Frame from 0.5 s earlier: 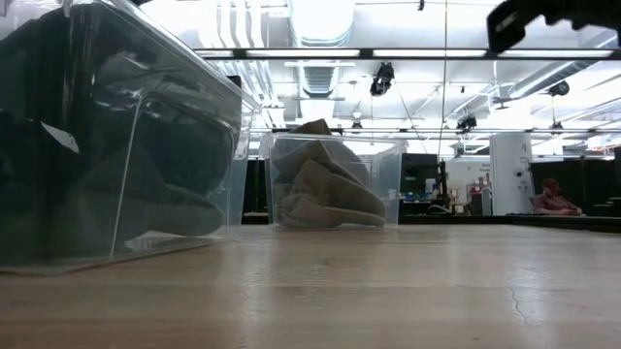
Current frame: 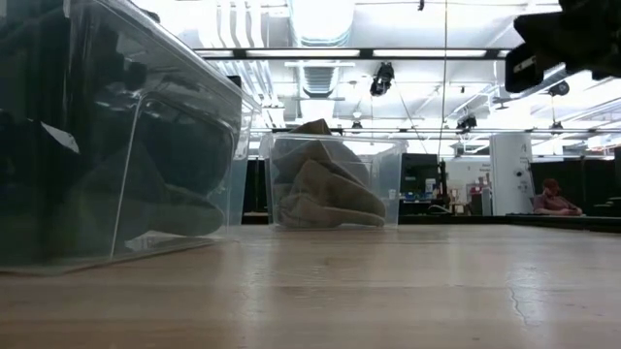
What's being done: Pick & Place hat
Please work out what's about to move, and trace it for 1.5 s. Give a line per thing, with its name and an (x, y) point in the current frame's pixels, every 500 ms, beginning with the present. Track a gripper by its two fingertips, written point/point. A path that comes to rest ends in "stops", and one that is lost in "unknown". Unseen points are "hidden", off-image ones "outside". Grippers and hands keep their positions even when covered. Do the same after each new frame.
robot's left gripper: (170, 11)/(169, 10) (152, 32)/(152, 31) (157, 43)/(156, 42) unknown
robot's right gripper: (516, 19)/(516, 19) (509, 65)/(509, 65) (507, 74)/(507, 74) unknown

